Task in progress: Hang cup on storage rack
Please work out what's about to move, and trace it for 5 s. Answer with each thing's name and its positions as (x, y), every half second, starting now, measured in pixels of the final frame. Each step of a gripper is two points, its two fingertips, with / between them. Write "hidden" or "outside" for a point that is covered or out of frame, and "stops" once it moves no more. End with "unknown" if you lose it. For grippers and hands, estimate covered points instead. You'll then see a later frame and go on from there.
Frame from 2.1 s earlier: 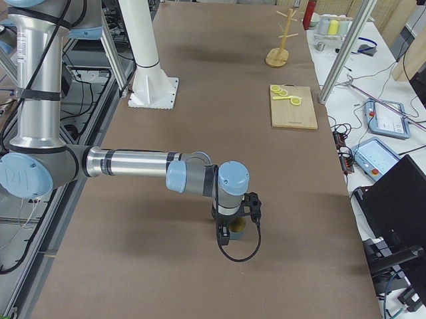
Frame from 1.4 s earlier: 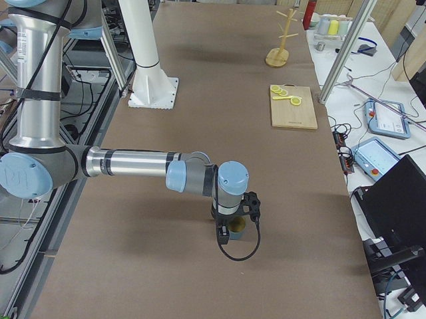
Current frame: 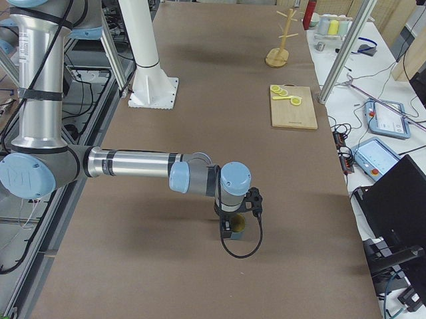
blue-grey mug with yellow interior: (236, 229) (236, 229) (236, 229) (236, 229) (236, 229) (236, 229) (236, 223) (240, 200) (240, 168) (235, 116) (230, 104)
robot's right gripper: (221, 208)/(224, 232) (218, 205)/(220, 229) (221, 215)/(224, 239) (233, 227)/(236, 251) (233, 222)/(235, 245) (230, 224)/(232, 244) (229, 230)/(231, 241) (237, 224)/(237, 225) (238, 168)/(238, 169) (231, 119)/(231, 119) (223, 93)/(223, 93)

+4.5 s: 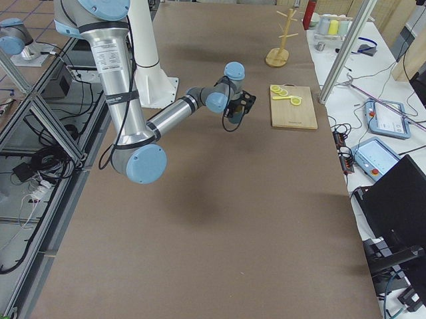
blue-grey mug with yellow interior: (234, 114) (230, 104) (225, 94) (222, 90) stops
robot's left gripper: outside outside outside outside outside outside (240, 5)/(233, 6) (245, 18)/(235, 19) (243, 35)/(233, 37) (231, 55)/(221, 57) (224, 66)/(214, 68)
robot's right gripper: (230, 117)/(230, 117) (223, 92)/(222, 92) (220, 90)/(219, 90) (216, 92)/(216, 92) (218, 88)/(213, 93) (227, 82)/(217, 92) (233, 107)/(228, 119) (239, 139)/(237, 154) (246, 169)/(247, 186) (248, 183)/(250, 203) (246, 193)/(249, 214)

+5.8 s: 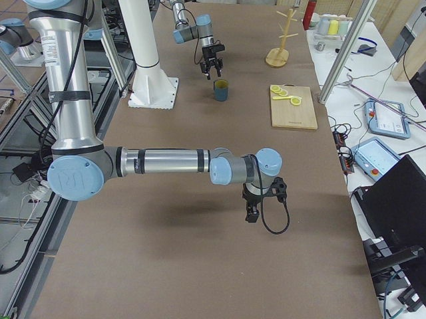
blue-grey mug with yellow interior: (221, 90) (221, 90) (221, 90) (221, 90) (221, 90) (221, 90) (221, 90) (221, 90) (222, 88) (232, 79) (252, 64)
robot's left gripper: (219, 80)/(209, 82) (218, 83)/(211, 86) (219, 83)/(212, 86) (218, 83)/(211, 86) (215, 85)/(208, 88) (216, 85)/(209, 88) (218, 84)/(212, 87) (217, 85)/(213, 87) (217, 84)/(215, 85) (224, 79)/(222, 80) (241, 66)/(240, 66)

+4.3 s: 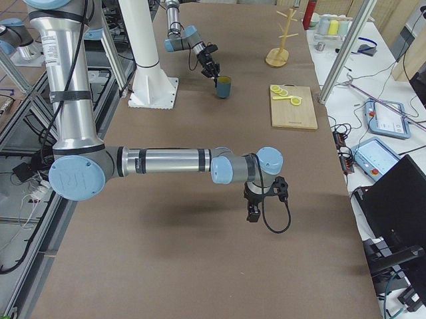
blue-grey mug with yellow interior: (223, 87) (242, 72) (261, 56) (276, 45) (287, 37) (299, 29) (304, 24) (302, 24) (298, 25) (294, 25) (292, 24)
robot's left gripper: (219, 83)/(217, 84) (232, 73)/(230, 74) (252, 56)/(252, 56) (272, 40)/(274, 39) (287, 32)/(290, 30) (296, 24)/(299, 22) (297, 24)/(300, 21) (296, 23)/(299, 20) (292, 23)/(294, 21) (287, 24)/(289, 21) (285, 22)/(287, 19)

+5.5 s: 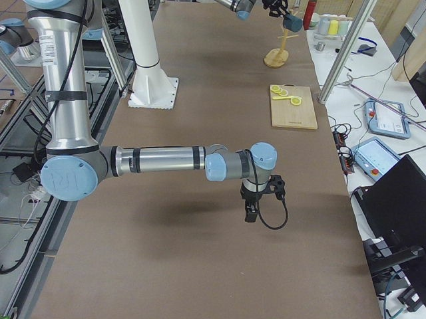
robot's left gripper: (285, 21)/(288, 18) (285, 21)/(287, 19) (283, 22)/(287, 18) (278, 23)/(289, 12) (271, 18)/(281, 6) (268, 10)/outside (265, 6)/outside outside outside outside outside
robot's right gripper: (244, 200)/(248, 220) (245, 198)/(248, 219) (246, 197)/(249, 217) (245, 194)/(248, 215) (245, 194)/(247, 214) (243, 196)/(245, 216) (242, 197)/(244, 217) (242, 197)/(244, 217) (242, 194)/(245, 214) (244, 193)/(247, 213) (247, 190)/(250, 211)

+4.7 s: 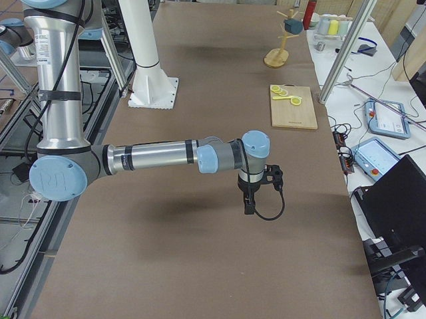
robot's left gripper: outside outside (235, 0)/(234, 5) outside/(228, 5) (225, 0)/(224, 5) (224, 0)/(223, 5) outside/(225, 4) stops
robot's right gripper: (245, 192)/(248, 213) (247, 189)/(250, 210) (243, 193)/(245, 214) (238, 196)/(241, 218) (235, 202)/(238, 225) (232, 204)/(235, 226) (232, 204)/(235, 226) (233, 202)/(236, 224) (236, 199)/(240, 221) stops

